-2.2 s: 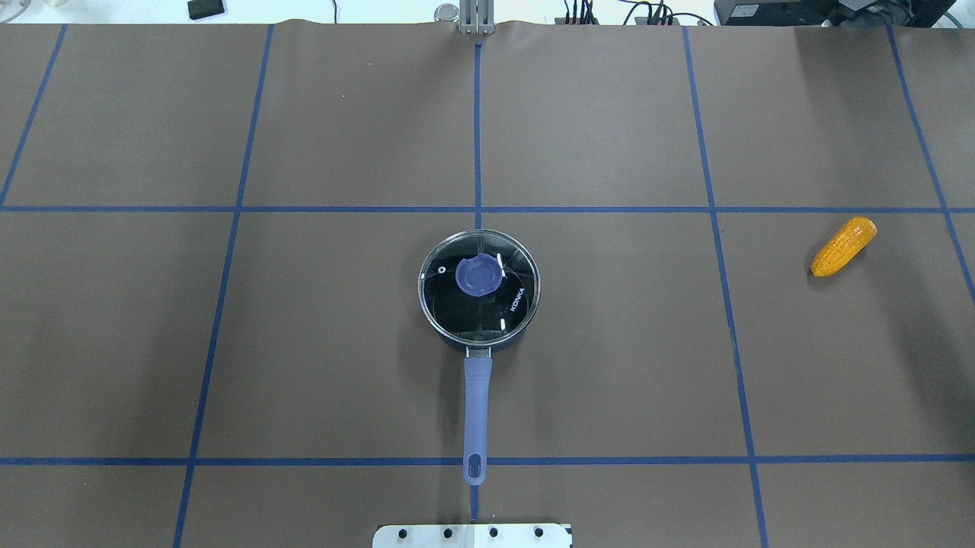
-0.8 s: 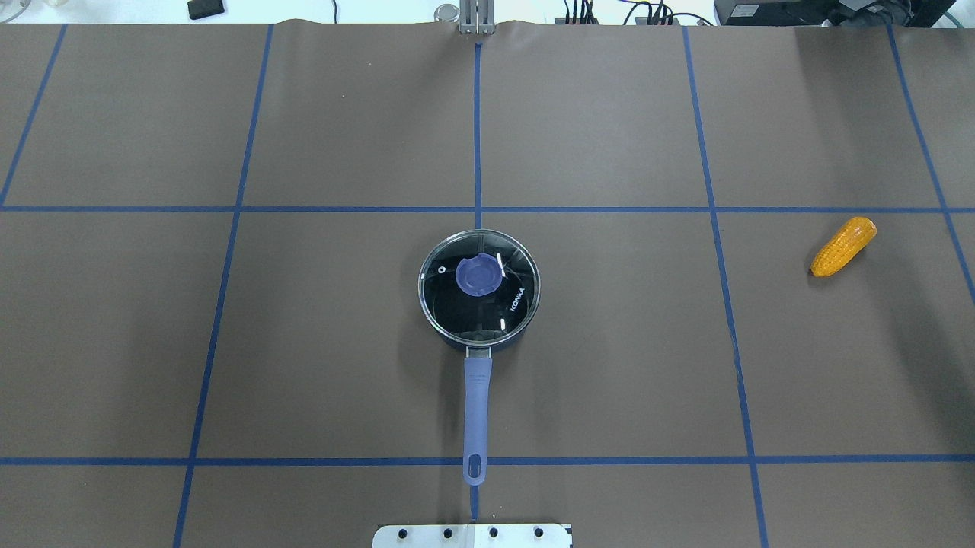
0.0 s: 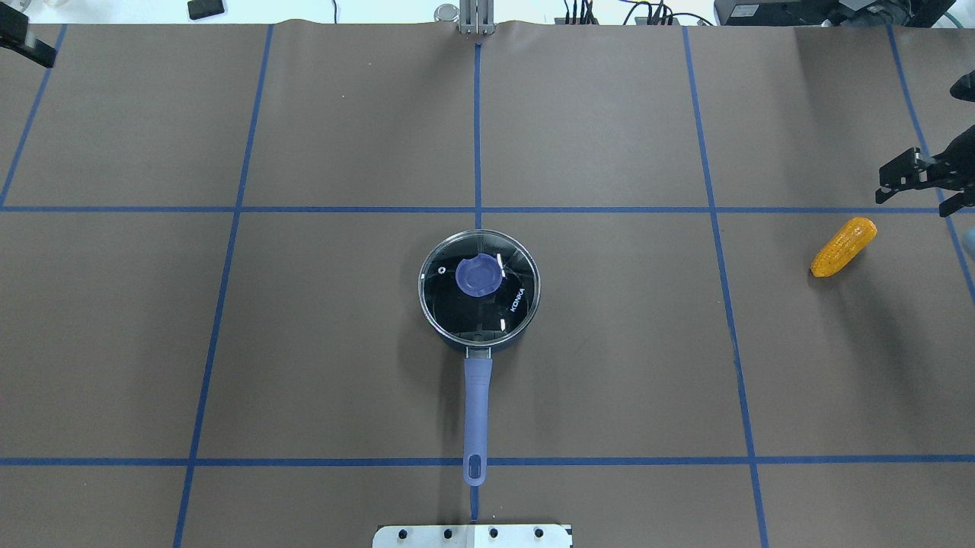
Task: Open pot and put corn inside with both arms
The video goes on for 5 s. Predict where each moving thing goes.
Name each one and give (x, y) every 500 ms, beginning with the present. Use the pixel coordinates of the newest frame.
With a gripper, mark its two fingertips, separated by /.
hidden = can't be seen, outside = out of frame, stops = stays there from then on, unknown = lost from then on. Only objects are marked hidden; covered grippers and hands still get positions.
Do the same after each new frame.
yellow corn cob: (842, 247) (842, 247) (842, 247) (842, 247) (842, 247) (842, 247) (838, 248) (828, 245) (812, 222) (799, 191) (790, 173)
robot's left gripper: outside/(54, 62) (160, 123)/(231, 117) (247, 166)/(322, 159) (298, 180)/(372, 173) (303, 183)/(377, 175) (303, 183)/(377, 175) (303, 183)/(378, 174) (306, 184)/(381, 175) (351, 197)/(422, 190) (411, 229)/(479, 222) (441, 250)/(506, 244)
robot's right gripper: (879, 198)/(939, 210) (848, 176)/(905, 188) (838, 187)/(894, 201) (825, 205)/(879, 219) (827, 232)/(879, 247) (818, 235)/(868, 250) (819, 239)/(854, 249) (814, 237)/(840, 244) (798, 209)/(821, 217) (783, 177)/(807, 186) (776, 160)/(800, 169)

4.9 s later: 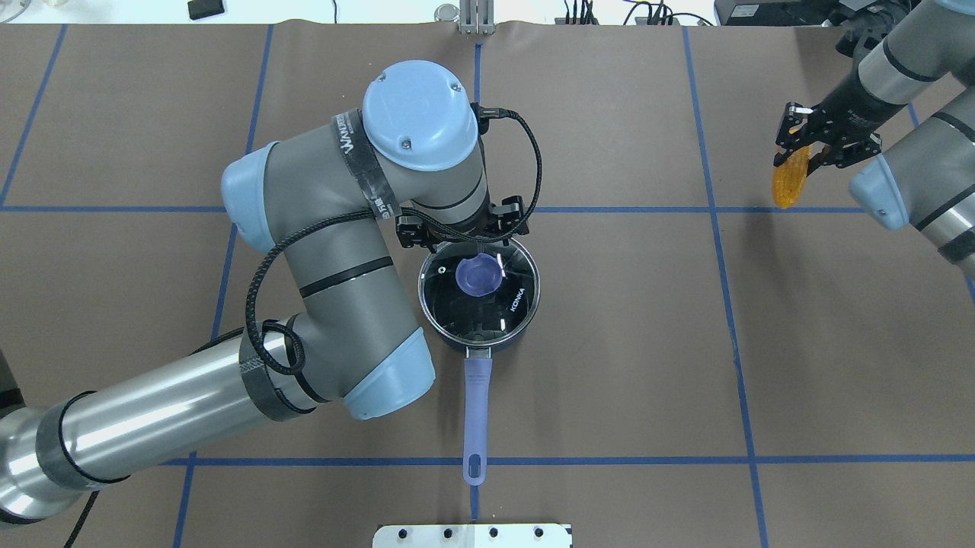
glass lid with blue knob: (478, 286) (478, 286) (478, 286) (477, 288) (427, 282) (327, 272) (234, 265) (169, 265) (129, 270) (117, 274) (116, 274)
yellow corn cob: (791, 175) (789, 168) (788, 161) (779, 147) (748, 137) (664, 152) (577, 190) (515, 236) (477, 285) (474, 314) (478, 301)
robot's left gripper: (436, 244)/(501, 238) (446, 259)/(508, 254) (449, 266)/(508, 262) (457, 267)/(500, 265) (409, 258)/(453, 261) (306, 246)/(349, 256) (214, 243)/(252, 256) (143, 238)/(177, 252) (108, 246)/(139, 258) (95, 252)/(126, 264) (94, 252)/(125, 264)
robot's right gripper: (776, 163)/(801, 172) (776, 157)/(800, 166) (776, 151)/(800, 160) (766, 137)/(790, 146) (734, 125)/(758, 137) (653, 139)/(676, 154) (567, 170)/(590, 185) (496, 216)/(521, 230) (471, 262)/(497, 274) (468, 297)/(494, 307) (469, 291)/(503, 303)

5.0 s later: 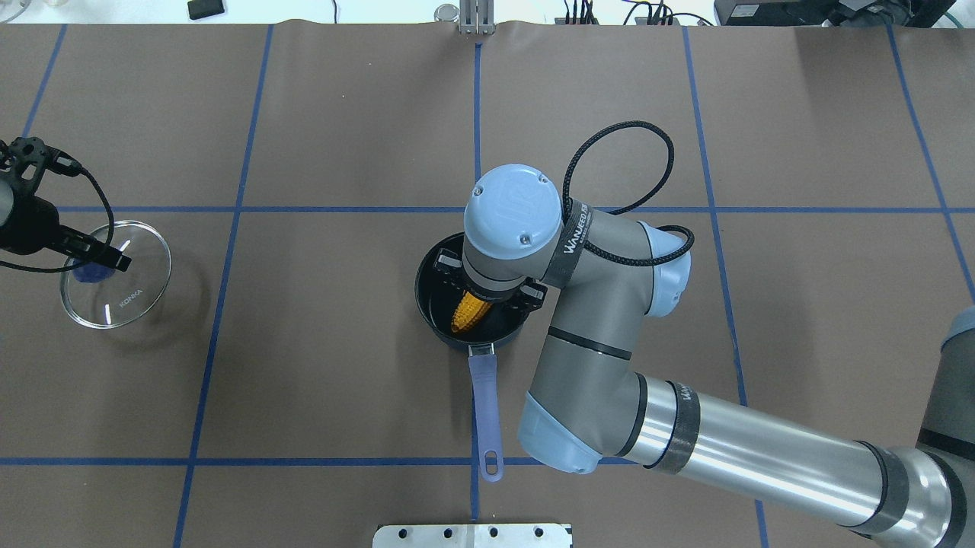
robot's left gripper: (94, 252)/(125, 264) (93, 253)/(124, 264) (96, 250)/(127, 261) (100, 246)/(132, 258) (100, 243)/(136, 256) (84, 232)/(129, 248) outside outside outside outside outside
robot's right gripper: (469, 291)/(503, 304) (469, 254)/(522, 274) (487, 200)/(546, 224) (504, 163)/(565, 189) (570, 123)/(632, 152) (676, 106)/(739, 127) (819, 77)/(883, 85) (954, 93)/outside outside outside outside

